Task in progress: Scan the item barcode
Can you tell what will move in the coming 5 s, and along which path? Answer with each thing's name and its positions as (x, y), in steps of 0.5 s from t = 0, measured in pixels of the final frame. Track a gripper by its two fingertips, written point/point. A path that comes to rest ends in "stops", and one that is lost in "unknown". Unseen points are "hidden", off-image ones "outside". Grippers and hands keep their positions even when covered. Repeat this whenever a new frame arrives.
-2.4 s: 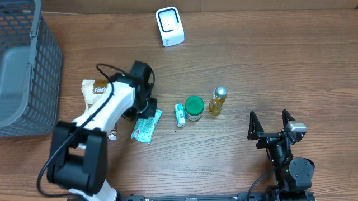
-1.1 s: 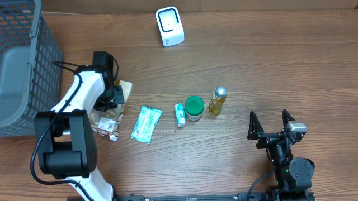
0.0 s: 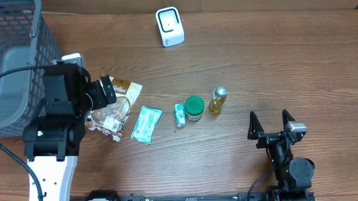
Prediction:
robot's left gripper: (73, 91)/(106, 82) (77, 94)/(110, 86) (84, 96)/(114, 89) (89, 97)/(119, 90) (79, 94)/(111, 86) (47, 117)/(86, 104) (47, 122)/(85, 109) stops

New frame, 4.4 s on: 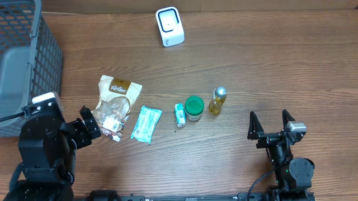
robot's right gripper: (253, 113)/(282, 111) (253, 113)/(282, 111) (253, 113)/(282, 111) (253, 113)/(282, 111) (245, 117)/(270, 112) (252, 119)/(280, 113) (264, 96)/(296, 97) (246, 90)/(262, 94) (231, 90)/(254, 96) (216, 91)/(239, 95) (215, 88)/(239, 92)

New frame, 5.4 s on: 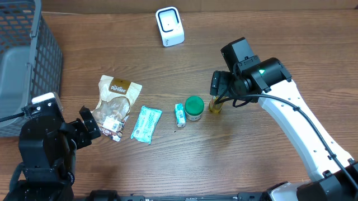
robot's right gripper: (215, 88)/(240, 92) (214, 88)/(240, 92) (214, 88)/(240, 92) (212, 91)/(237, 95) (210, 93)/(234, 96) (211, 94)/(232, 96) (213, 96)/(232, 98) (216, 96)/(231, 98) (215, 95)/(232, 95) (213, 95)/(230, 96) (210, 97)/(228, 96)

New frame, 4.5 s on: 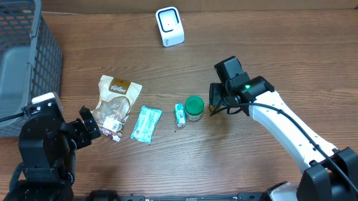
yellow bottle with silver cap: (218, 100) (218, 100) (218, 100) (217, 99) (219, 90) (215, 95) (209, 106) (208, 108) (208, 109) (208, 109) (215, 99)
robot's right gripper: (213, 95)/(230, 96) (210, 97)/(228, 96) (211, 99)/(225, 99) (215, 100)/(225, 100) (222, 84)/(231, 85) (225, 104)/(227, 104) (222, 105)/(223, 104) (220, 106)/(221, 105) (220, 106)/(221, 105) (220, 107)/(221, 105) (222, 101)/(225, 98)

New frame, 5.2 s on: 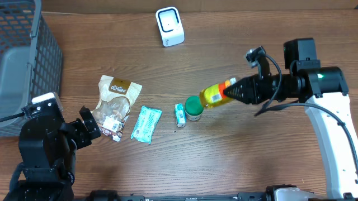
yellow bottle with silver cap: (220, 93) (237, 80) hidden hidden hidden hidden hidden (166, 5) (167, 6) hidden hidden
robot's right gripper: (227, 91)/(232, 89) (238, 75)/(247, 75) (216, 24)/(226, 22) outside (176, 29)/(181, 22) (172, 8)/outside (166, 8)/(170, 1) (167, 16)/(169, 9) (167, 19)/(170, 12) (167, 18)/(170, 11) (171, 10)/(176, 3)

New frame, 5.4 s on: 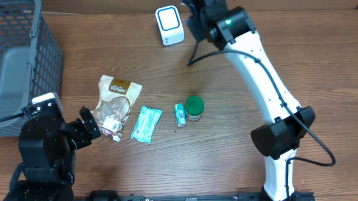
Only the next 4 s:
yellow bottle with silver cap: hidden (255, 53) (270, 66) (283, 77) stops
robot's right gripper: (205, 27)/(213, 22) (263, 47)/(272, 48) (285, 68)/(293, 71) (274, 67)/(299, 76) (273, 56)/(302, 65) (227, 73)/(254, 77) (190, 93)/(217, 98) (184, 96)/(209, 102) (184, 104)/(210, 102)

